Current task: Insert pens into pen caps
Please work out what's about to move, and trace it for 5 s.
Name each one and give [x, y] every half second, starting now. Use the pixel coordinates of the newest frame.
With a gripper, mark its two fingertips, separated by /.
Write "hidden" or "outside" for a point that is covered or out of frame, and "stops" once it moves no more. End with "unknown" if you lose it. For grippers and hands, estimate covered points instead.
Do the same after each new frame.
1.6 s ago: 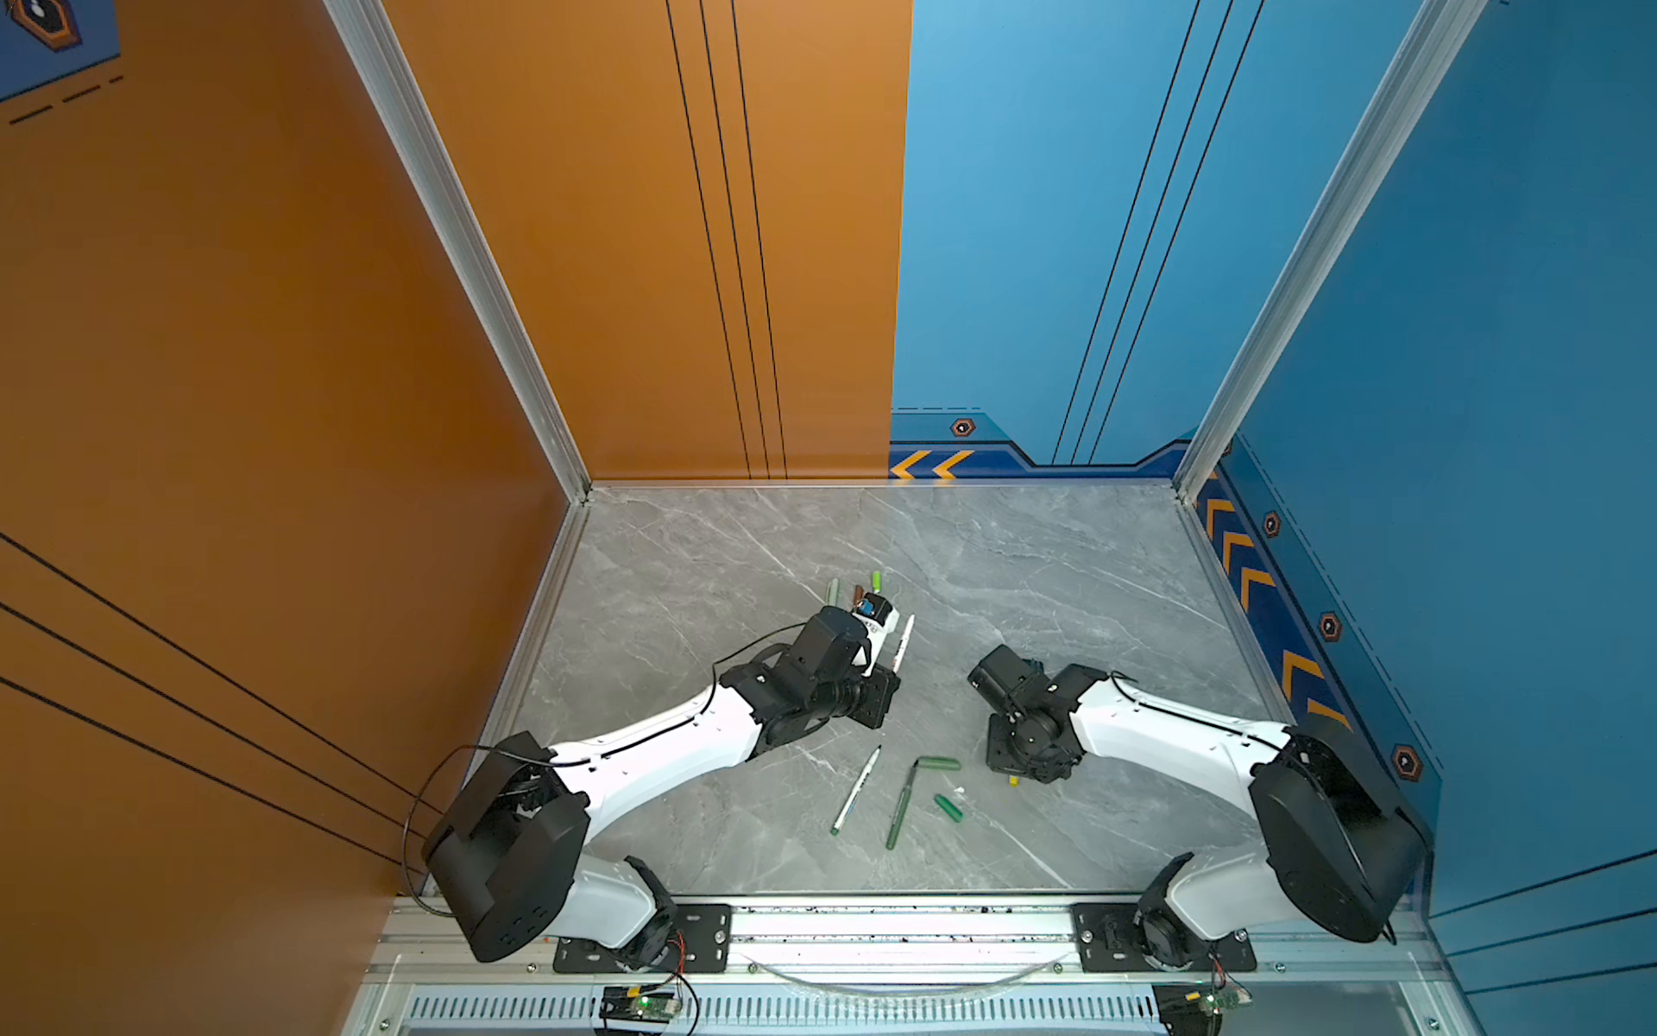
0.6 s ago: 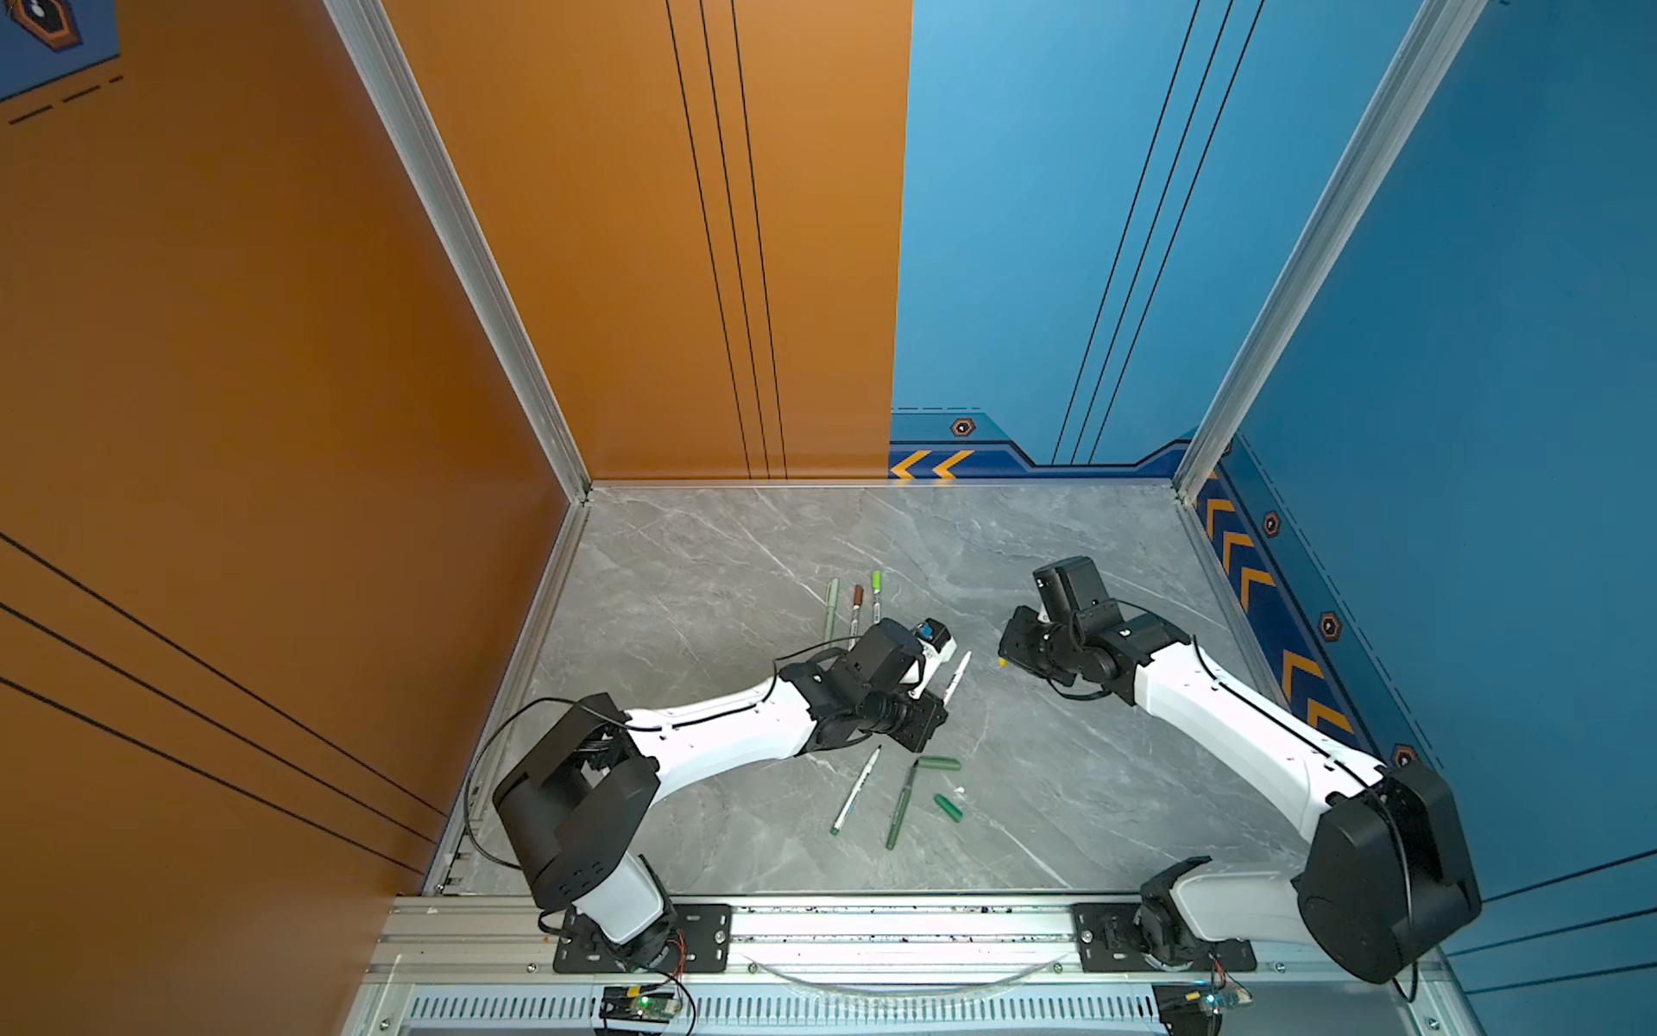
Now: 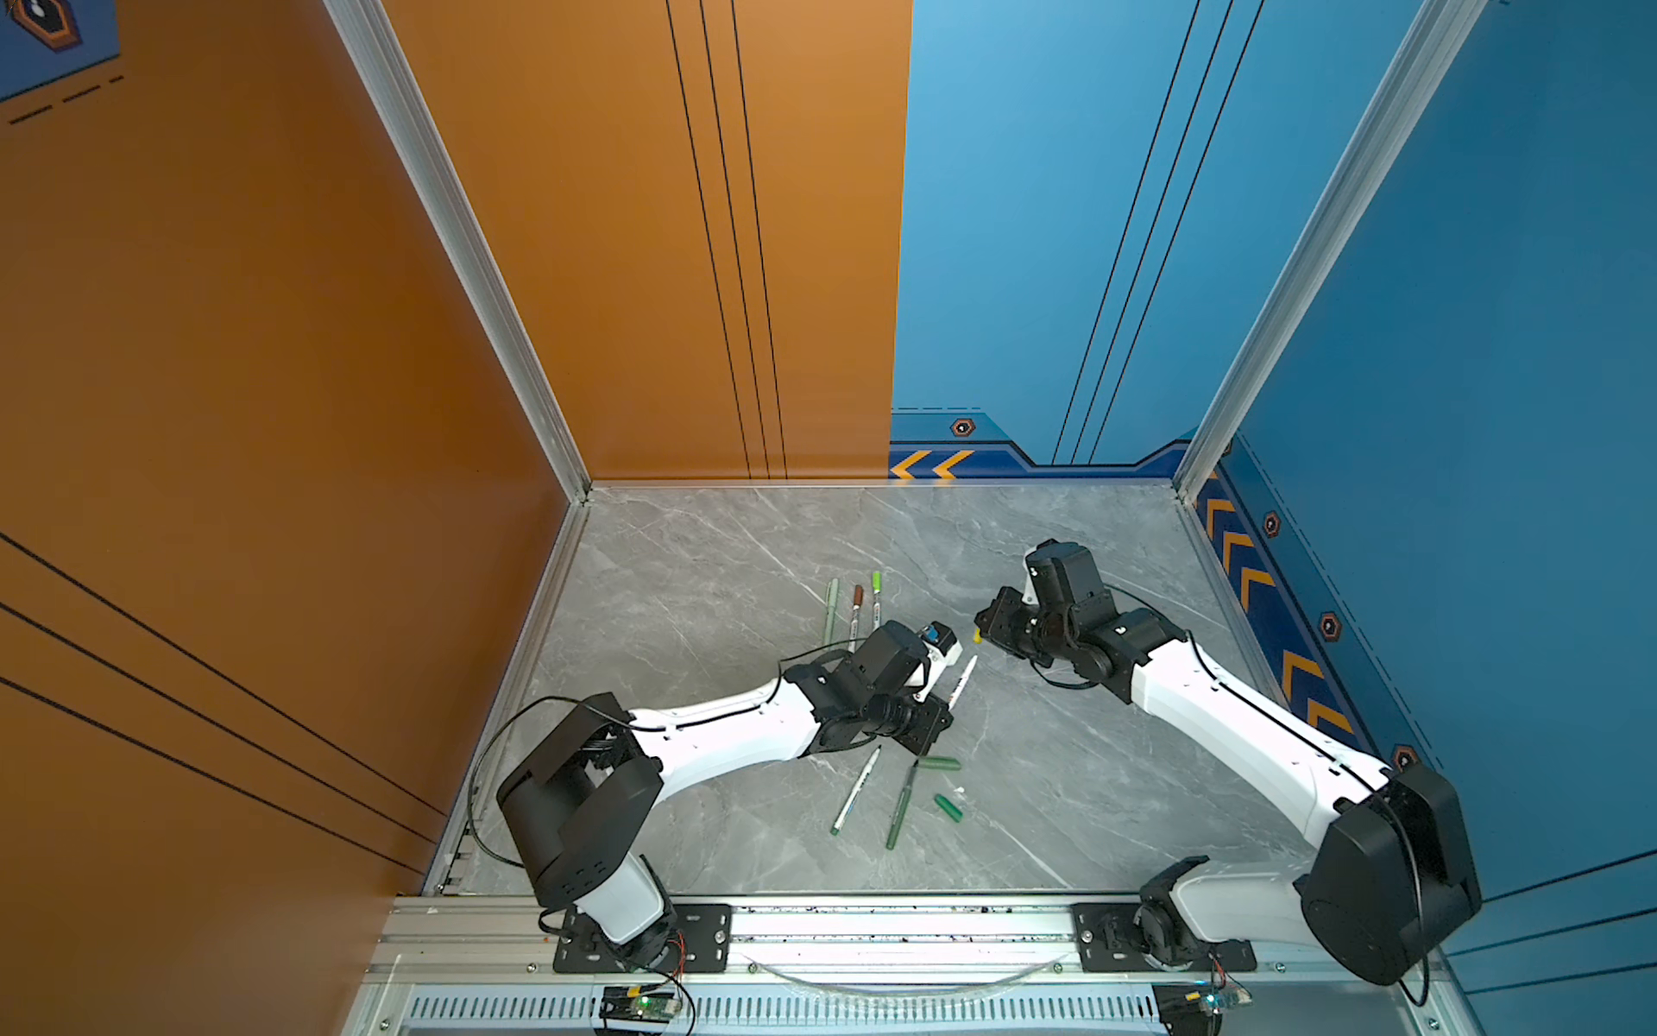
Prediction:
white pen with yellow end: [955, 694] [957, 687] [957, 681] [954, 681] [950, 681] [948, 680] [937, 677] [918, 674] [922, 653] [935, 623] [937, 616]
yellow pen cap: [981, 635] [978, 636] [976, 637] [972, 637] [968, 638] [963, 642] [950, 644] [931, 643] [935, 622] [946, 585] [946, 578]
robot's left gripper: [946, 721]/[950, 724] [947, 715]/[951, 718] [946, 713]/[950, 715] [942, 712]/[947, 714] [940, 712]/[944, 715] [940, 709]/[944, 711] [930, 699]/[935, 701] [910, 690]/[914, 693] [911, 672]/[915, 674] [932, 642]/[937, 644] [940, 644]/[944, 646]
robot's right gripper: [979, 619]/[984, 621] [977, 620]/[982, 623] [975, 621]/[979, 624] [972, 623]/[976, 625] [968, 624]/[972, 626] [965, 627]/[969, 629] [951, 635]/[955, 637] [930, 635]/[934, 638] [932, 615]/[936, 617] [947, 597]/[964, 606] [938, 618]/[943, 620]

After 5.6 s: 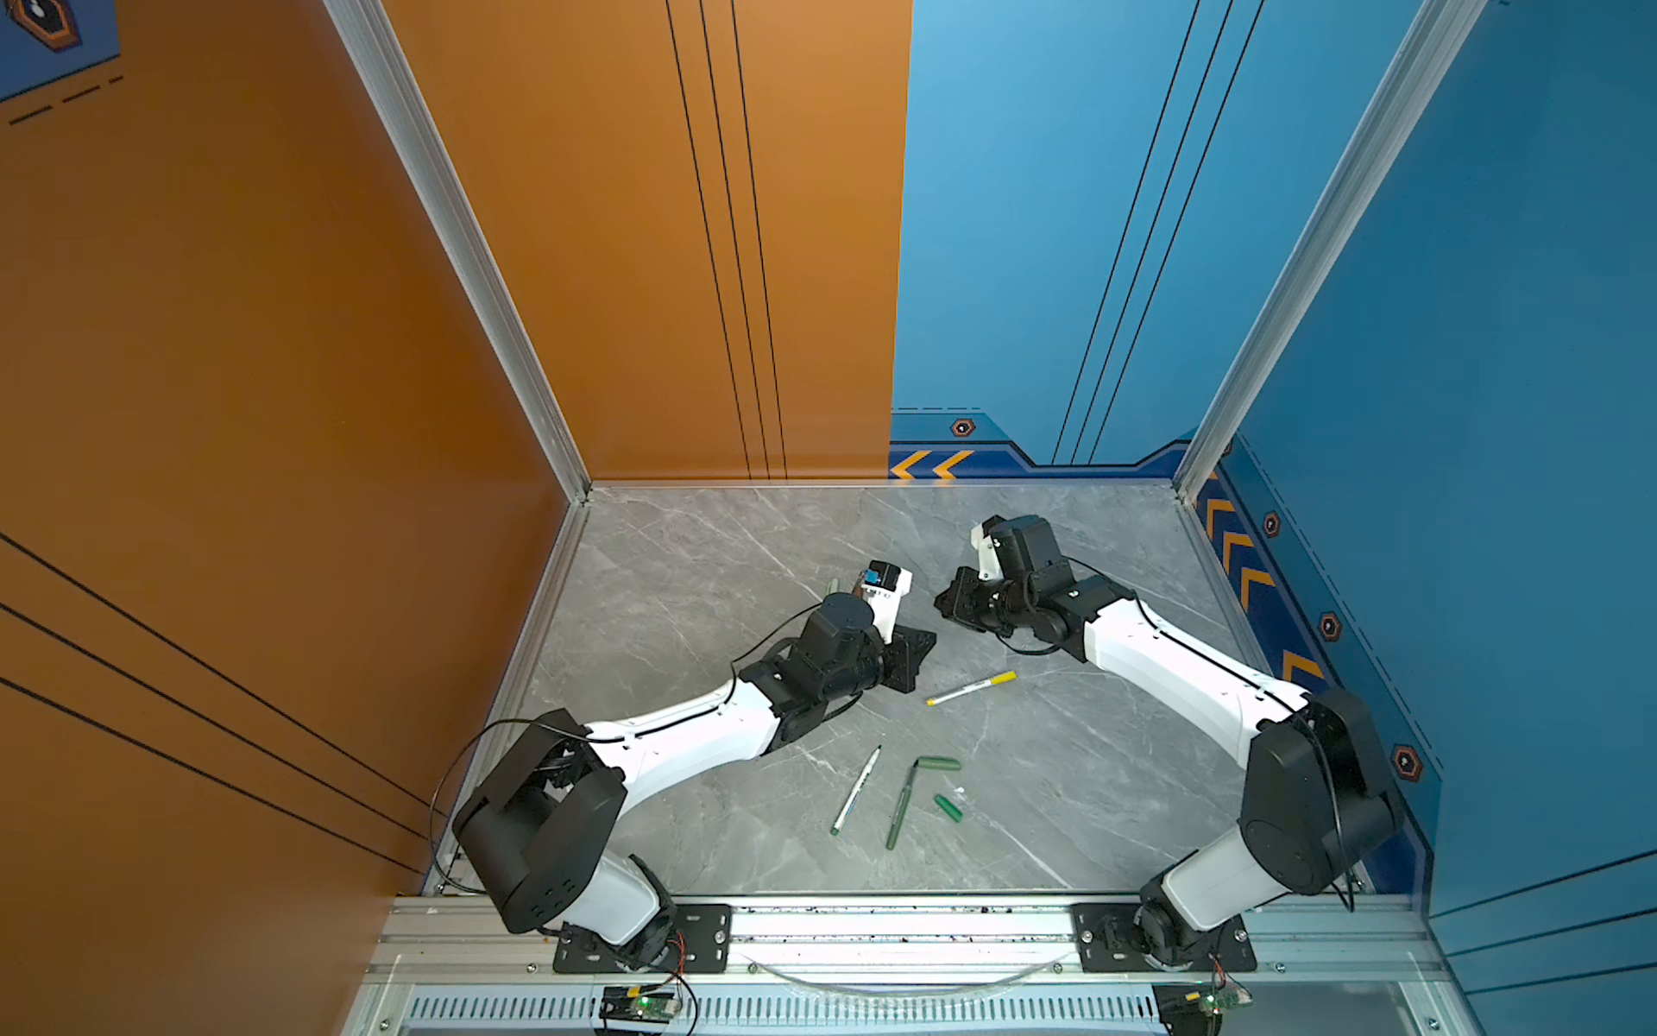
white pen with yellow end: [966, 689] [979, 702] [979, 702] [973, 691] [964, 675] [936, 651] [913, 627] stops
yellow pen cap: [1002, 679] [1018, 694] hidden hidden hidden hidden hidden hidden [909, 588] stops
robot's left gripper: [932, 639]/[936, 640] [912, 635]/[939, 644] [874, 610]/[915, 627] [868, 617]/[909, 634] [862, 611]/[903, 627] [849, 610]/[891, 624] [839, 613]/[881, 625] [830, 615]/[872, 624] [839, 685]/[880, 699] [865, 780]/[901, 805] [895, 797]/[922, 818]
robot's right gripper: [937, 601]/[938, 602] [962, 619]/[989, 631] [960, 701]/[998, 719] [955, 695]/[981, 710] [952, 679]/[962, 684] [930, 654]/[936, 656] [910, 629]/[916, 631] [897, 620]/[913, 623] [922, 600]/[952, 607] [962, 691]/[992, 694] [973, 682]/[1004, 686]

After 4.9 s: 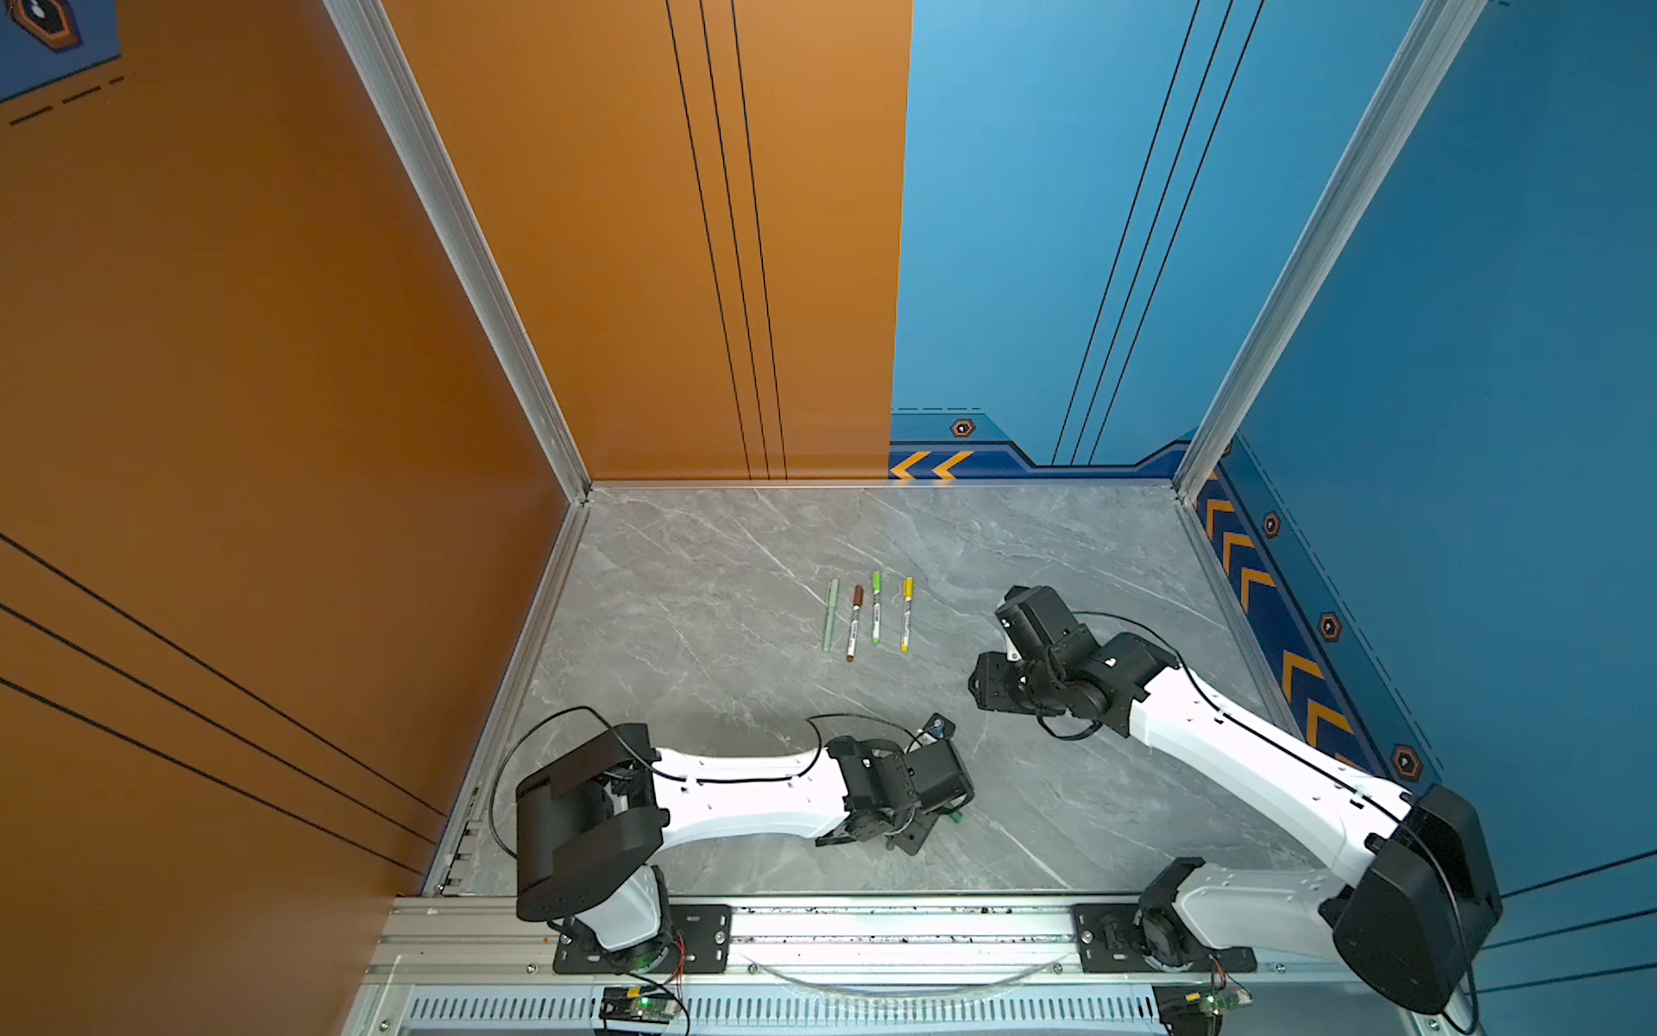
dark green pen: [901, 805] hidden hidden hidden [938, 667] [941, 666] [941, 667] [933, 664] [909, 653] [878, 647] [876, 649]
robot's left gripper: [893, 795]/[922, 818] [897, 807]/[911, 818] [903, 806]/[907, 809] [918, 732]/[922, 734] [941, 685]/[945, 687] [945, 682]/[949, 683] [934, 682]/[951, 688] [942, 691]/[947, 693] [907, 683]/[912, 684] [876, 678]/[882, 679] [870, 680]/[875, 681]
robot's right gripper: [971, 684]/[1001, 688] [981, 680]/[1011, 684] [990, 670]/[1020, 676] [1006, 647]/[1036, 656] [968, 627]/[993, 639] [931, 653]/[943, 658] [936, 644]/[941, 646] [938, 640]/[942, 642] [951, 639]/[978, 651] [946, 738]/[983, 750] [937, 751]/[972, 768]

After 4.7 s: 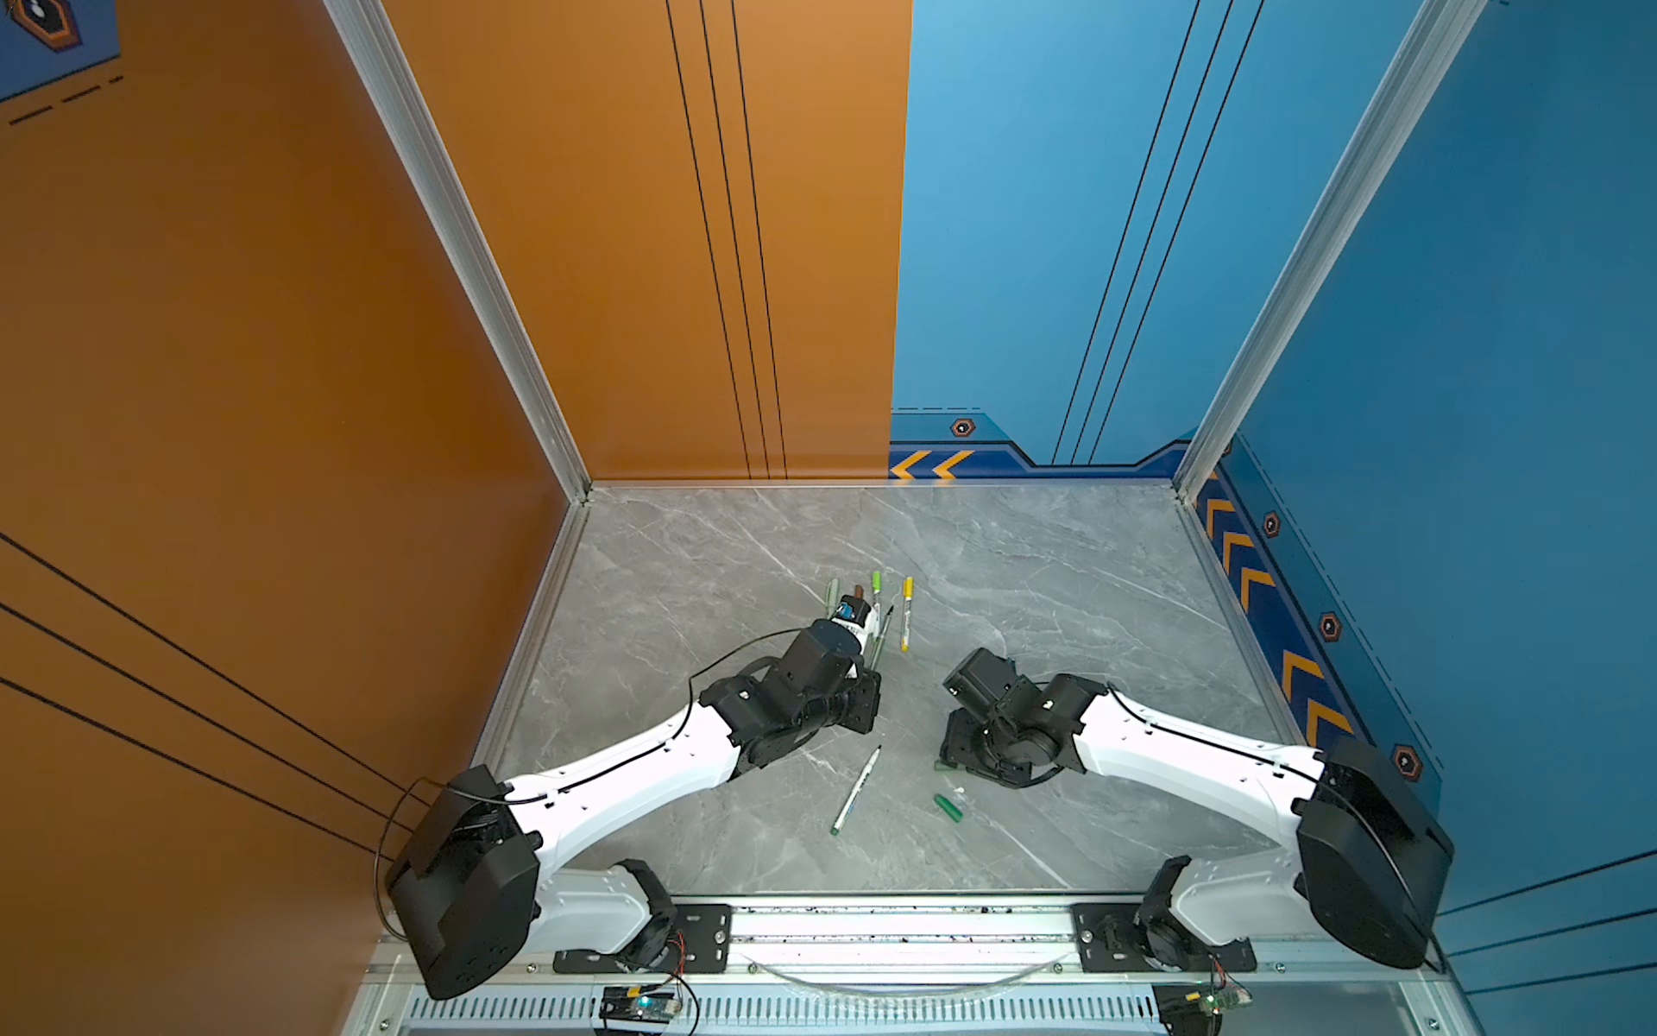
dark green pen: [878, 650] [875, 647] [875, 649] [866, 644] [847, 640] [847, 640] [846, 639] [843, 637] [847, 642] [870, 666] [900, 687]
dark green pen cap: [955, 764] [948, 761] [929, 752] [916, 742] [904, 733] hidden hidden hidden [942, 730] [976, 724] [994, 702]
robot's left gripper: [873, 681]/[878, 683] [869, 679]/[874, 681] [869, 682]/[874, 684] [863, 673]/[869, 675] [843, 670]/[848, 671] [842, 670]/[847, 672] [843, 671]/[848, 673] [839, 668]/[845, 669] [843, 672]/[848, 673] [865, 698]/[870, 701] [895, 713]/[900, 715]
robot's right gripper: [943, 753]/[981, 766] [929, 754]/[962, 771] [920, 746]/[936, 754] [912, 739]/[924, 744] [903, 738]/[914, 742] [907, 735]/[915, 738] [930, 719]/[950, 722] [935, 717]/[944, 718] [945, 721]/[954, 722] [974, 720]/[983, 722] [995, 691]/[1003, 695]

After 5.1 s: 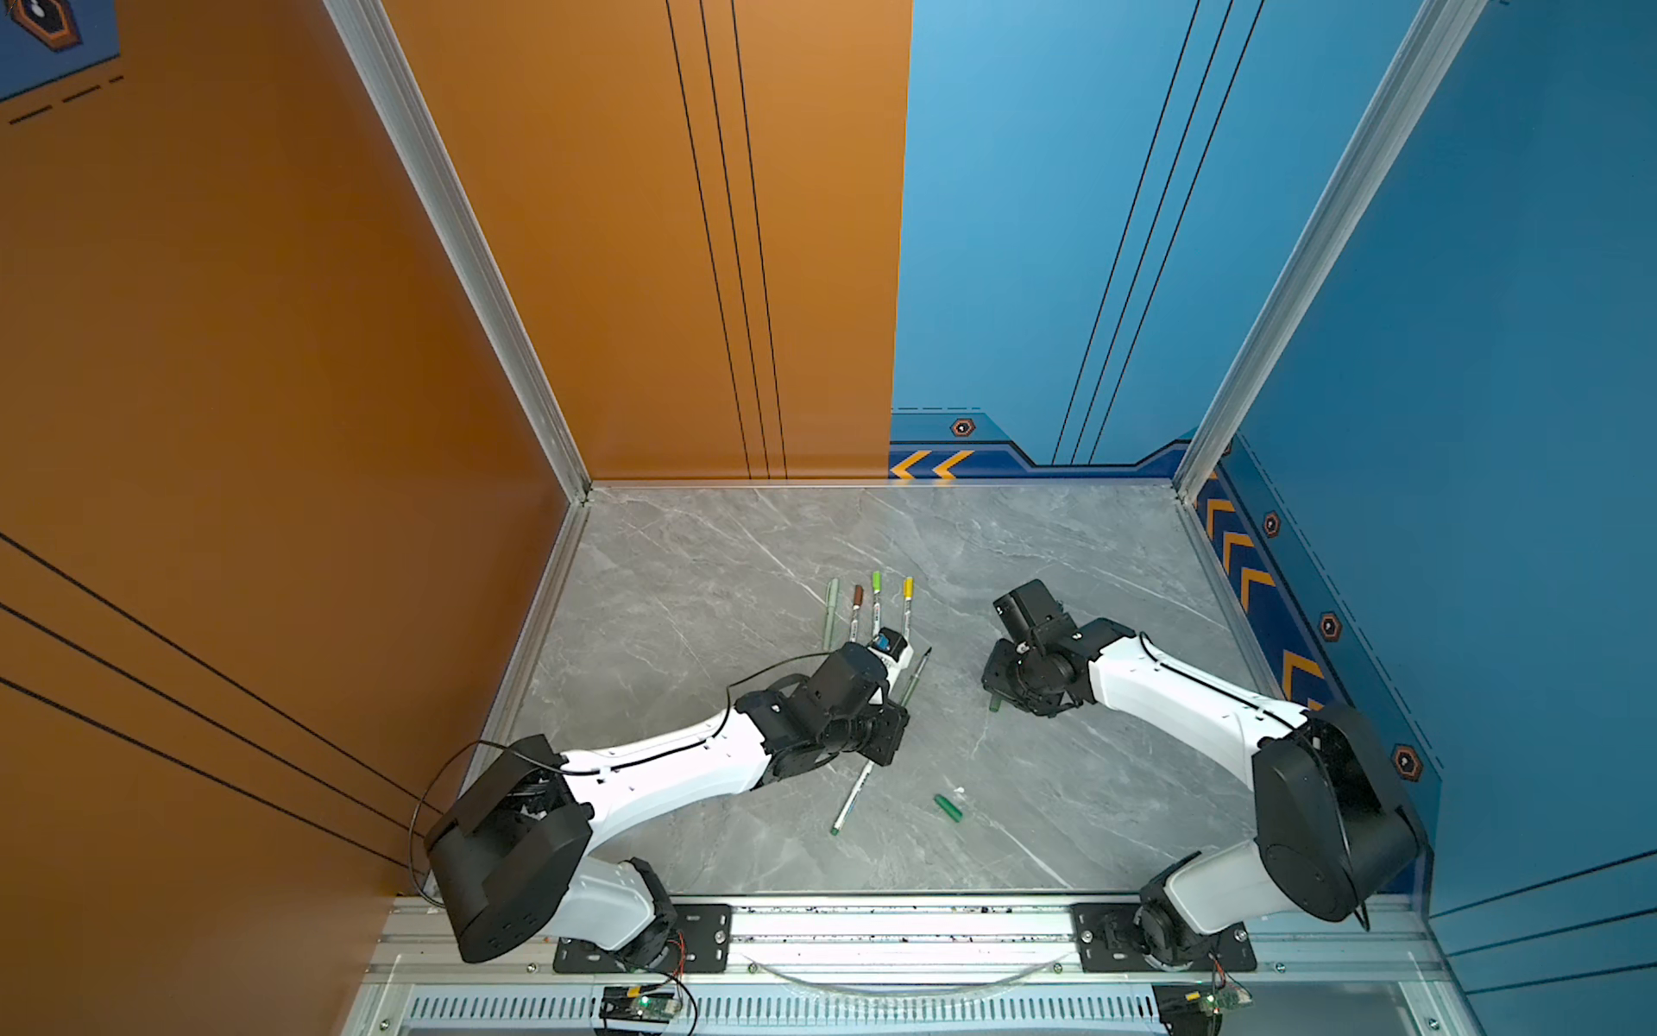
dark green pen: [906, 692] [926, 713] [932, 715] [936, 711] [939, 708] [940, 707] [940, 705] [938, 700] stops
dark green pen cap: [997, 697] [986, 669] [980, 661] [977, 658] [972, 659] [967, 660] [964, 660] [957, 660] stops
robot's left gripper: [902, 719]/[907, 722] [919, 745]/[924, 748] [924, 746]/[929, 749] [929, 744]/[933, 747] [929, 744]/[934, 747] [932, 742]/[937, 744] [931, 739]/[936, 742] [931, 735]/[936, 737] [929, 729]/[934, 732] stops
robot's right gripper: [995, 686]/[1003, 690] [984, 655]/[991, 660] [979, 649]/[985, 654] [977, 646]/[982, 650] [971, 647]/[976, 651] [967, 648]/[972, 652] [965, 648]/[970, 653] [960, 646]/[965, 650] [955, 638]/[961, 641] stops

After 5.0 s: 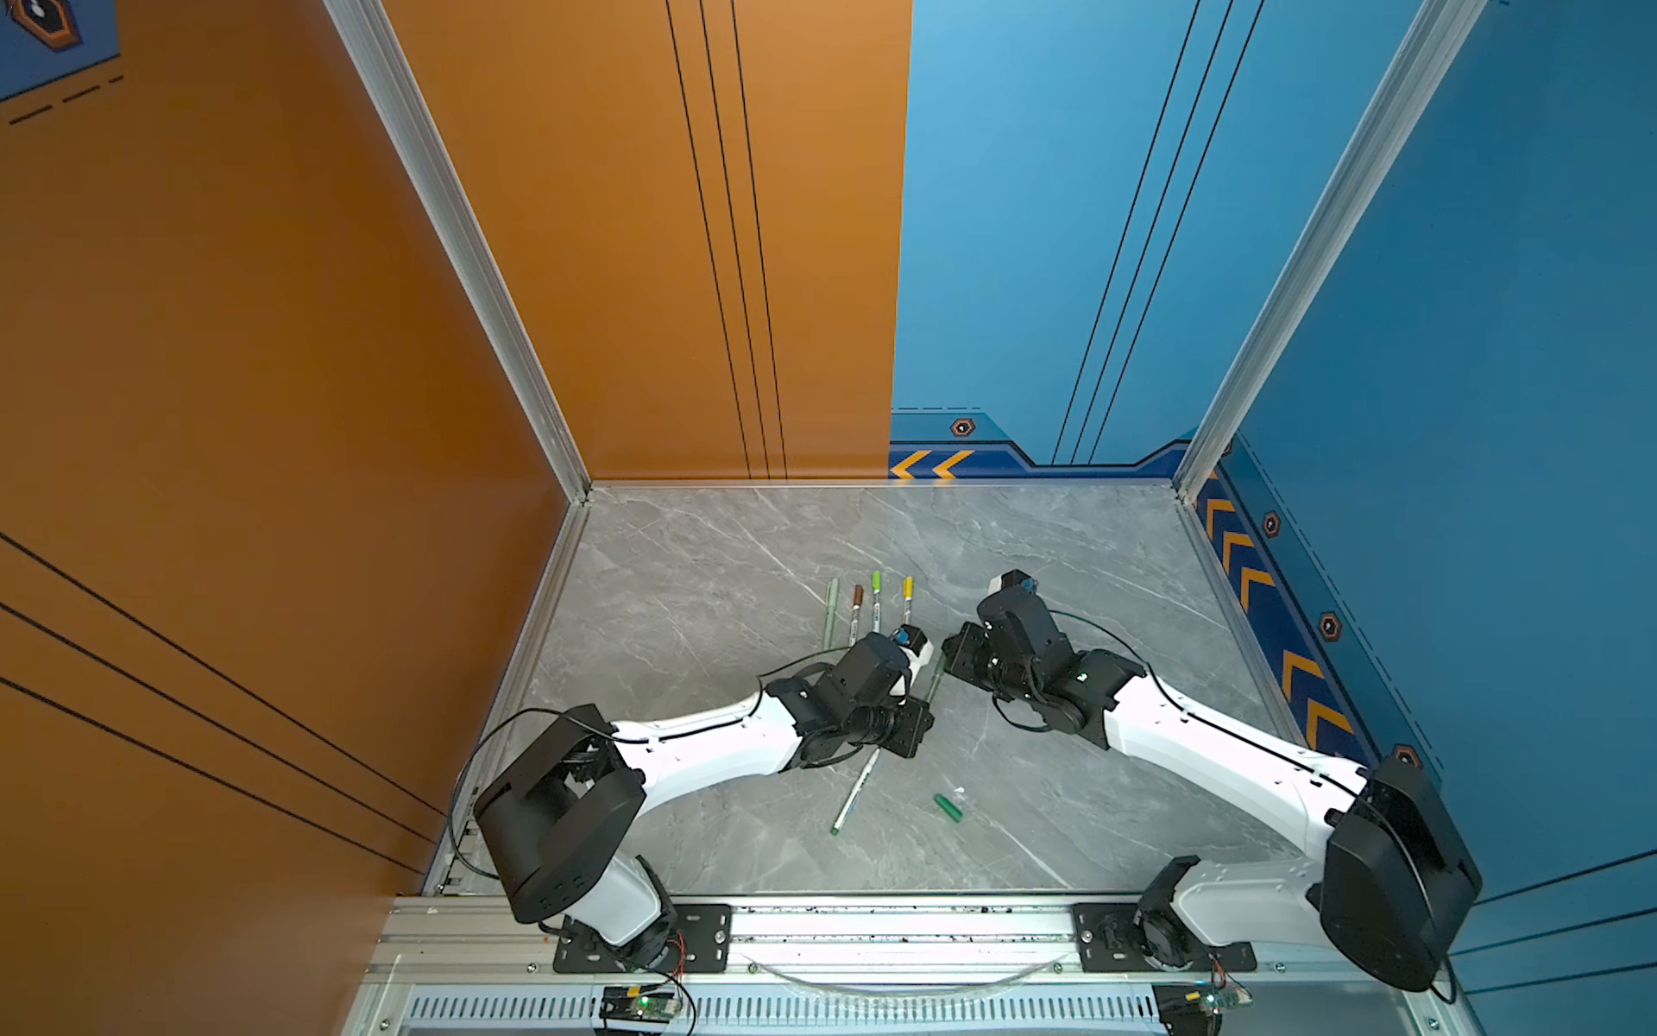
dark green pen: [929, 692] [924, 679] [924, 679] [924, 679] [920, 679] [909, 673] [917, 653] [928, 637] [934, 622] [943, 614] [979, 603]
dark green pen cap: [945, 658] [940, 647] [940, 647] [938, 646] [933, 645] [923, 640] [933, 620] [943, 603] [949, 586] [957, 578] [994, 567]
robot's left gripper: [926, 719]/[930, 721] [922, 707]/[926, 709] [923, 708]/[928, 711] [925, 709]/[930, 711] [920, 696]/[925, 699] [908, 688]/[913, 691] [914, 669]/[919, 672] [930, 652]/[935, 654] [934, 648]/[939, 650] [937, 645]/[941, 647] [905, 659]/[939, 672]
robot's right gripper: [946, 647]/[951, 649] [950, 630]/[972, 640] [943, 612]/[971, 622] [937, 629]/[943, 631] [932, 626]/[937, 628] [920, 626]/[925, 628] [930, 604]/[935, 606] [954, 578]/[974, 587] [932, 610]/[954, 617] [925, 615]/[929, 616] [966, 601]/[971, 603]

